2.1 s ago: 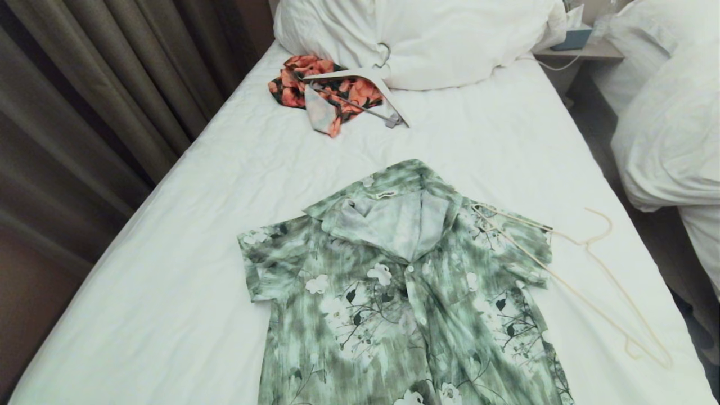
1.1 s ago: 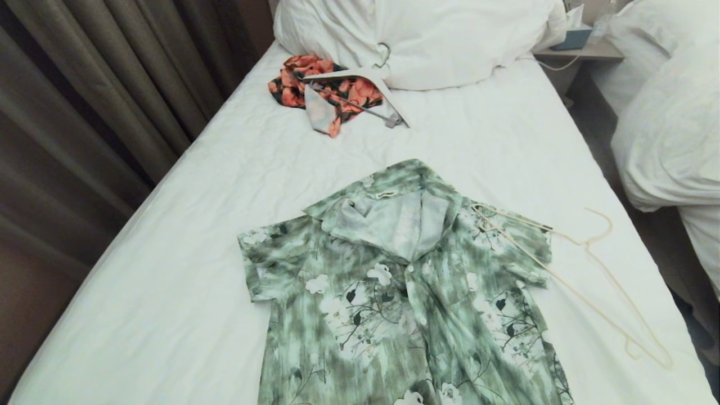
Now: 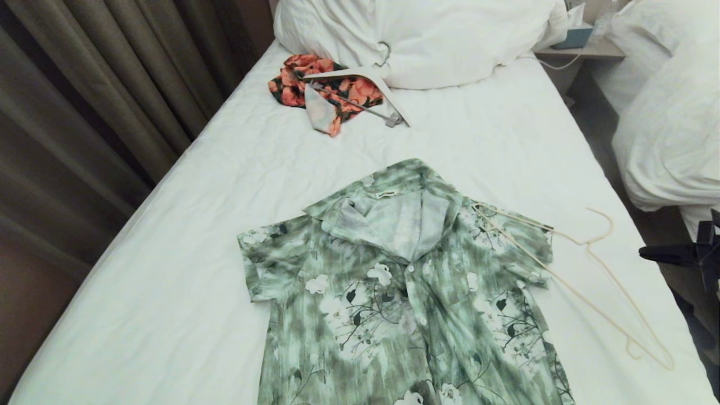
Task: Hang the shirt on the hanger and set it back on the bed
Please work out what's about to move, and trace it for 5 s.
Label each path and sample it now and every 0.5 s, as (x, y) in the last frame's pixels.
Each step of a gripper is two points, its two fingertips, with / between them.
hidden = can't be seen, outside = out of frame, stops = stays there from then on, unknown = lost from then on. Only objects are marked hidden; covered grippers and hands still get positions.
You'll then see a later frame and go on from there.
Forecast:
cream wire hanger: (581, 273) (581, 273) (581, 273) (581, 273) (586, 268) (595, 258) (605, 248) (607, 234) (593, 222) (584, 208) (595, 195)
robot's right gripper: (642, 255)/(642, 255) (640, 283)/(641, 290) (633, 276)/(632, 293) (618, 276)/(612, 292) (595, 274)/(589, 285) (588, 274)/(588, 275) (609, 255)/(609, 255) (638, 239)/(637, 239) (614, 241)/(614, 239) (597, 222)/(597, 220) (626, 210)/(625, 208)

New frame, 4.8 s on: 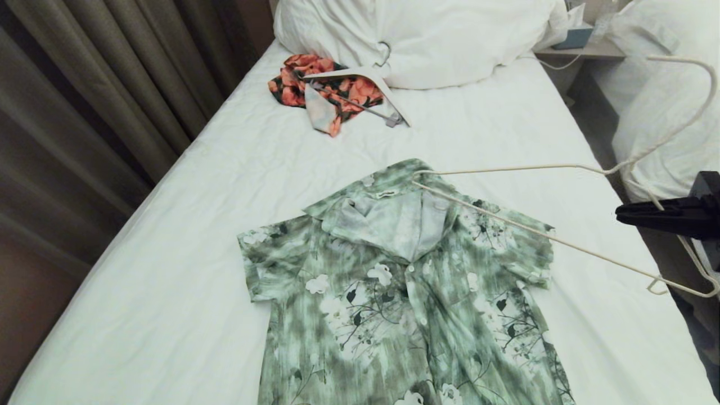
cream wire hanger: (591, 198) (601, 191) (600, 191) (591, 195) (583, 202) (580, 204) (573, 205) (563, 210) (541, 218) (520, 226) (515, 228)
robot's left gripper: outside (168, 370)/(169, 371) (273, 274)/(273, 274) (314, 246)/(326, 243) (325, 244)/(354, 238) (335, 236)/(369, 226) (345, 228)/(364, 222) (349, 217)/(349, 216) (344, 213)/(344, 213) (359, 208)/(359, 208) (372, 208)/(373, 207)
robot's right gripper: (617, 215)/(616, 213) (634, 205)/(633, 203) (629, 205)/(629, 203) (616, 206)/(616, 204) (605, 212)/(605, 211) (602, 214)/(602, 213) (595, 215)/(595, 213) (585, 221)/(585, 220) (564, 230)/(564, 229) (538, 239)/(537, 237) (534, 242)/(534, 240)

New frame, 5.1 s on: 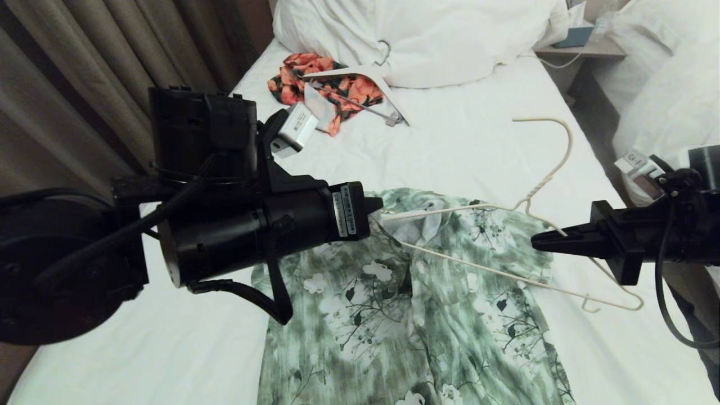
green floral shirt: (407, 301) (411, 304) (415, 306) (417, 308) (418, 309) (420, 309) (420, 309) (420, 309) (420, 311) stops
cream wire hanger: (514, 228) (514, 229) (490, 242) (481, 247) (477, 249) (473, 252) (474, 253) (472, 249) (468, 248) (457, 257) (433, 276)
robot's left gripper: (378, 206)/(379, 206) (404, 215)/(405, 215) (468, 220)/(470, 221) (521, 236)/(523, 236) (563, 272)/(565, 273) (536, 266)/(560, 277) (498, 257)/(576, 301) (457, 287)/(541, 352) (420, 316)/(482, 372) (343, 347)/(344, 348) (263, 333)/(264, 334)
robot's right gripper: (533, 245)/(533, 243) (533, 248)/(532, 246) (516, 264)/(515, 261) (494, 265)/(493, 262) (481, 267)/(480, 264) (484, 268)/(483, 265) (486, 269)/(485, 266) (489, 264)/(488, 261) (492, 258)/(491, 255) (482, 271)/(481, 268) (462, 288)/(461, 285)

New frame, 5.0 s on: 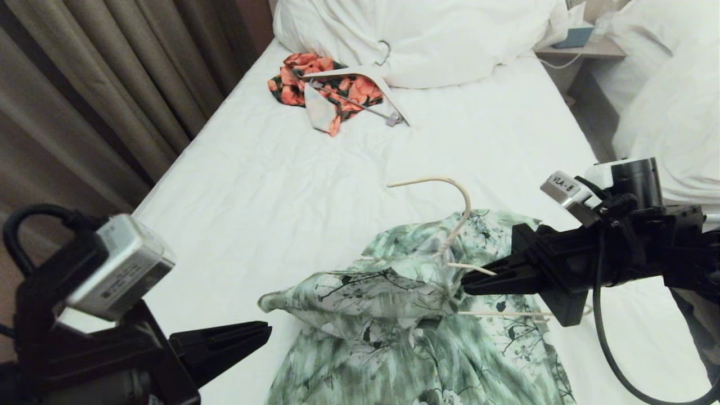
green floral shirt: (422, 315) (422, 315) (422, 315) (422, 315) (422, 315) (421, 315) (419, 317) (417, 318) (408, 317) (400, 315) (392, 307)
cream wire hanger: (433, 276) (428, 277) (428, 277) (428, 278) (428, 278) (427, 277) (426, 272) (425, 273) (411, 262) (383, 253) (375, 224)
robot's left gripper: (263, 333)/(264, 334) (287, 300)/(310, 326) (288, 291)/(337, 344) (325, 265)/(384, 315) (340, 250)/(396, 293) (366, 275)/(376, 283) (365, 270)/(375, 278) (365, 268)/(375, 276) (366, 266)/(372, 270) (380, 259)/(384, 261) (370, 236)/(374, 239)
robot's right gripper: (462, 288)/(461, 285) (456, 293)/(455, 290) (456, 293)/(455, 289) (456, 295)/(455, 292) (457, 298)/(456, 294) (457, 292)/(456, 289) (455, 289)/(454, 285) (461, 299)/(455, 283) (486, 268)/(482, 234) (559, 188)/(559, 179) (592, 171)/(603, 176)

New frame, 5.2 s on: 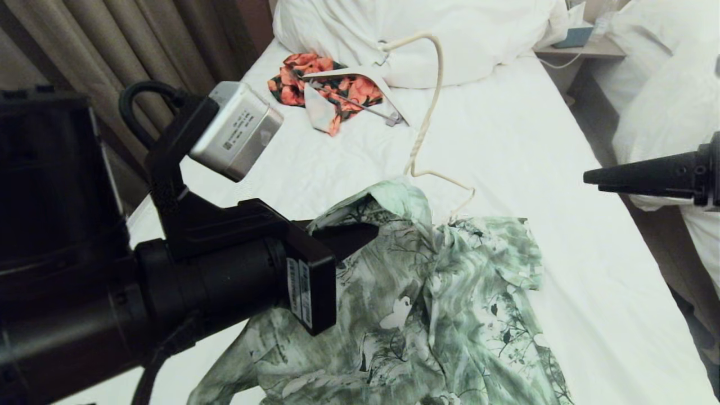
green floral shirt: (389, 304) (373, 293) (366, 289) (359, 285) (357, 283) (354, 281) (353, 280) (352, 286) (341, 290) (320, 276) (303, 267)
cream wire hanger: (372, 211) (357, 183) (351, 174) (346, 167) (343, 164) (339, 160) (336, 160) (337, 174) (329, 181) (311, 152) (297, 133)
robot's left gripper: (370, 227)/(374, 230) (357, 203)/(362, 205) (346, 190)/(351, 192) (345, 189)/(350, 191) (344, 187)/(349, 189) (342, 183)/(346, 185) (336, 179)/(340, 181) (337, 194)/(342, 196) (331, 198)/(335, 200) (318, 173)/(322, 173) (301, 152)/(305, 153)
robot's right gripper: (585, 180)/(600, 187) (521, 219)/(521, 220) (442, 222)/(451, 226) (411, 232)/(446, 244) (395, 238)/(439, 251) (405, 247)/(421, 251) (434, 231)/(435, 232) (466, 219)/(467, 219) (469, 218)/(470, 219) (427, 217)/(444, 226) (386, 218)/(423, 237)

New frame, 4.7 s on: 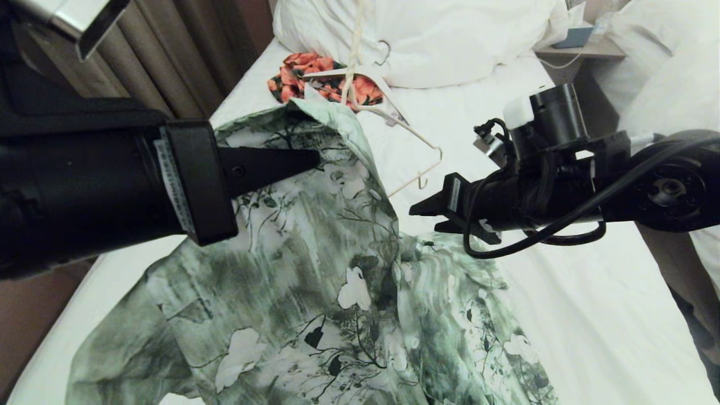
green floral shirt: (308, 270) (300, 265) (297, 263) (305, 265) (329, 274) (347, 281) (361, 287) (386, 294) (398, 302) (405, 301) (411, 297)
cream wire hanger: (303, 138) (294, 130) (291, 126) (298, 131) (321, 151) (337, 170) (348, 186) (369, 208) (378, 228) (384, 239) (390, 248)
robot's left gripper: (310, 162)/(314, 163) (300, 152)/(304, 152) (298, 150)/(302, 150) (300, 152)/(304, 152) (331, 174)/(336, 174) (345, 191)/(349, 192) (349, 217)/(354, 218) (373, 243)/(378, 245) (382, 273)/(387, 275) (364, 278)/(369, 280) (374, 293)/(380, 296)
robot's right gripper: (412, 214)/(437, 228) (373, 223)/(414, 242) (369, 239)/(395, 250) (402, 227)/(402, 227) (434, 215)/(434, 215) (447, 209)/(448, 209) (453, 200)/(454, 201) (451, 187)/(451, 188) (446, 190)/(446, 190) (465, 188)/(466, 188) (459, 174)/(460, 175)

